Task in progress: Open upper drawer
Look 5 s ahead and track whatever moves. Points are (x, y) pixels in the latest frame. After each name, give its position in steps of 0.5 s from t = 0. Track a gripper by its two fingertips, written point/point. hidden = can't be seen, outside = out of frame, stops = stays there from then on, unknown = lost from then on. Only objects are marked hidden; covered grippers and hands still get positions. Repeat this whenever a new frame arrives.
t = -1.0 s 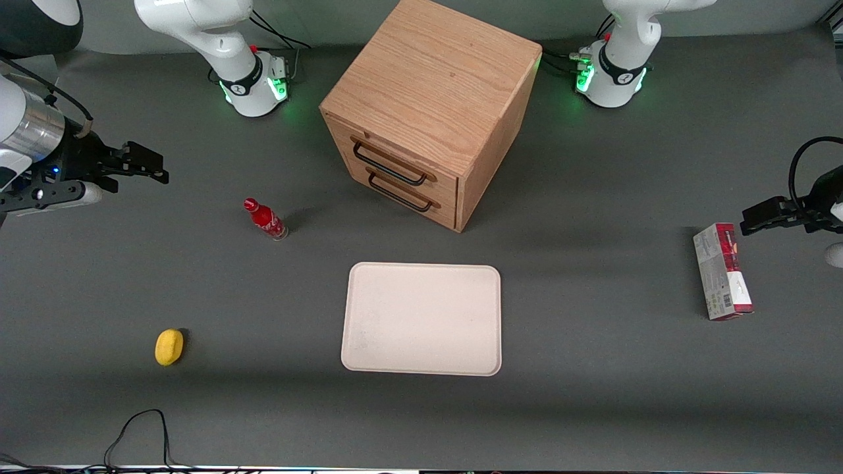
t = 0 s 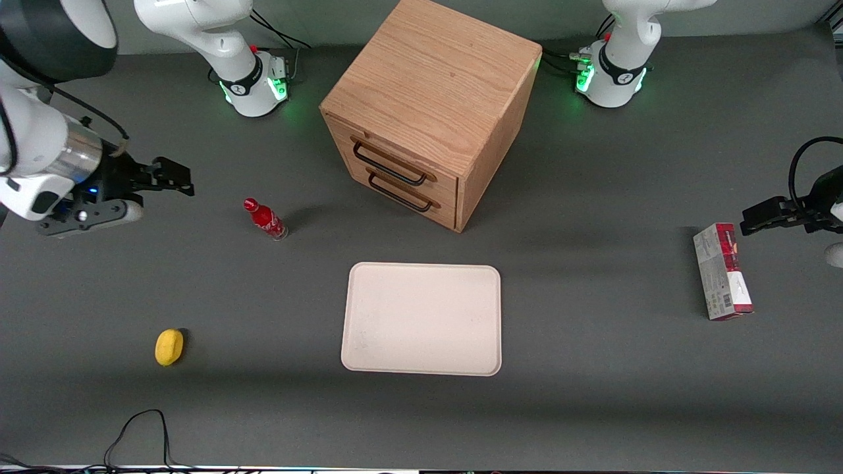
wooden upper drawer with black handle: (420, 116) (420, 116) (420, 116) (420, 116) (420, 116) (420, 116) (420, 116) (419, 118) (411, 131) (403, 145) (391, 162)
gripper: (143, 202)/(190, 191) (205, 206)/(251, 187) (300, 217)/(337, 191) (341, 213)/(369, 180) (367, 205)/(392, 172) (371, 205)/(396, 172) (373, 203)/(396, 171) (372, 204)/(395, 171) (359, 216)/(383, 184) (348, 234)/(374, 203) (327, 255)/(354, 225)

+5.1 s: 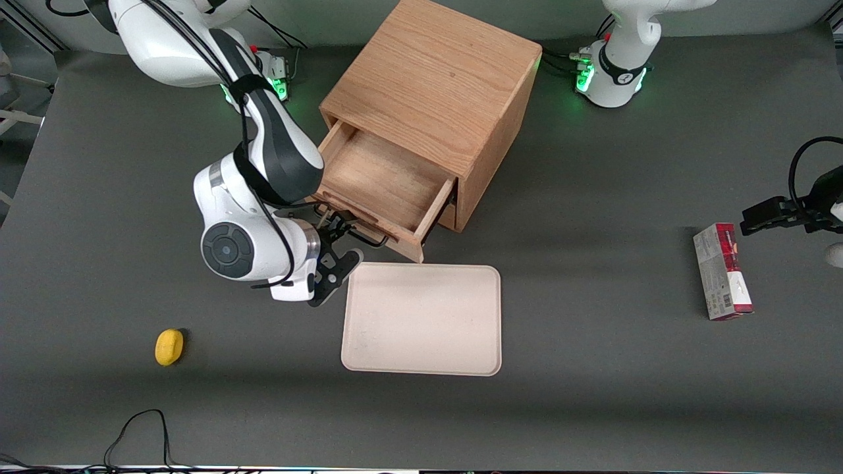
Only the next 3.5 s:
wooden upper drawer with black handle: (389, 166) (380, 180) (371, 194) (365, 203) (360, 211) stops
gripper: (324, 258)/(351, 228) (316, 272)/(344, 243) (304, 293)/(333, 263) (297, 306)/(328, 277) (289, 312)/(321, 284) (262, 305)/(296, 274) (181, 250)/(223, 224) (118, 205)/(163, 188)

